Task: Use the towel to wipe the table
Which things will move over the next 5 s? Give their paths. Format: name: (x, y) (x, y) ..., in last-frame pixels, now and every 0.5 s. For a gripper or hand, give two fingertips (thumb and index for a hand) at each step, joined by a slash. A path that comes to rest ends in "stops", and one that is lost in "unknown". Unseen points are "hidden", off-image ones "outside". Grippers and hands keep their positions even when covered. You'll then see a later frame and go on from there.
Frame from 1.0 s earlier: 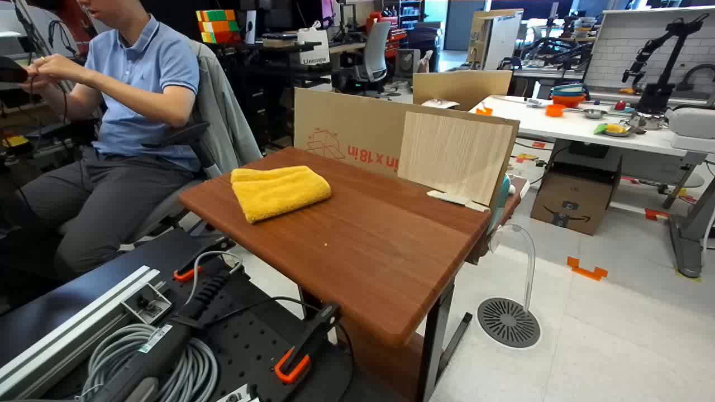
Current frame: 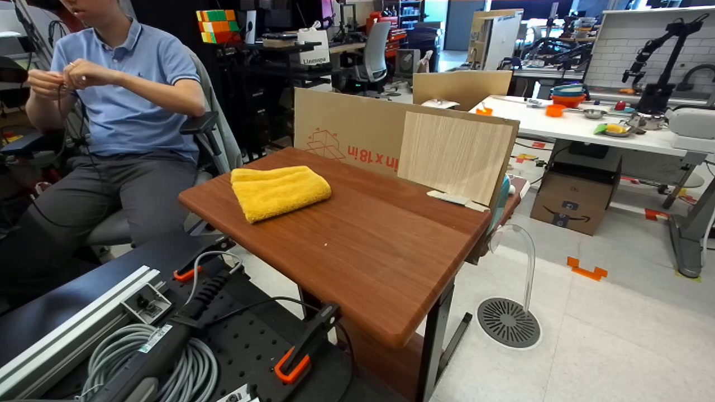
yellow folded towel: (277, 191) (277, 191) (277, 191) (277, 191) (277, 191) (277, 191) (282, 191) (309, 195) (342, 208) (369, 218) (356, 231)
hand on the left: (60, 80)/(59, 76) (52, 81)/(51, 76) (32, 83)/(26, 81) (29, 80)/(24, 78) (31, 77)/(25, 74) (33, 74)/(27, 70) (51, 76)/(50, 72) (53, 78)/(52, 73) (44, 78)/(42, 75) (35, 79)/(30, 76) (32, 80)/(25, 78)
hand on the right: (67, 79)/(64, 73) (58, 77)/(54, 70) (41, 76)/(37, 69) (32, 74)/(27, 68) (40, 74)/(35, 69) (48, 75)/(43, 70) (60, 74)/(56, 70) (61, 77)/(57, 72) (52, 76)/(48, 71) (44, 75)/(39, 70) (43, 76)/(38, 70)
gripper: outside (292, 87)/(270, 66) (264, 164)/(242, 145) (269, 162)/(251, 139) (286, 160)/(279, 134) (276, 180)/(277, 158) (298, 195)/(302, 175) (324, 206)/(331, 185) (355, 222)/(366, 199) (383, 231)/(402, 208) (385, 237)/(405, 214)

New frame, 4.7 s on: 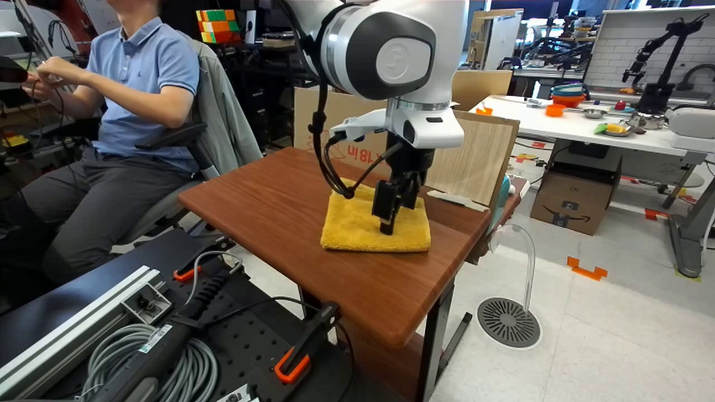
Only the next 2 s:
yellow folded towel: (377, 220) (345, 237) (314, 255) (295, 237) (294, 236)
hand on the left: (32, 79)/(26, 77) (31, 80)/(25, 79) (30, 82)/(23, 80) (8, 136)/(18, 150) (21, 133)/(27, 139)
hand on the right: (41, 75)/(36, 69) (44, 76)/(39, 71) (47, 78)/(42, 73) (113, 120)/(118, 126) (118, 122)/(124, 129)
gripper: (387, 232)/(407, 210) (379, 241)/(398, 218) (336, 261)/(345, 231) (317, 241)/(320, 214) (308, 190)/(311, 166)

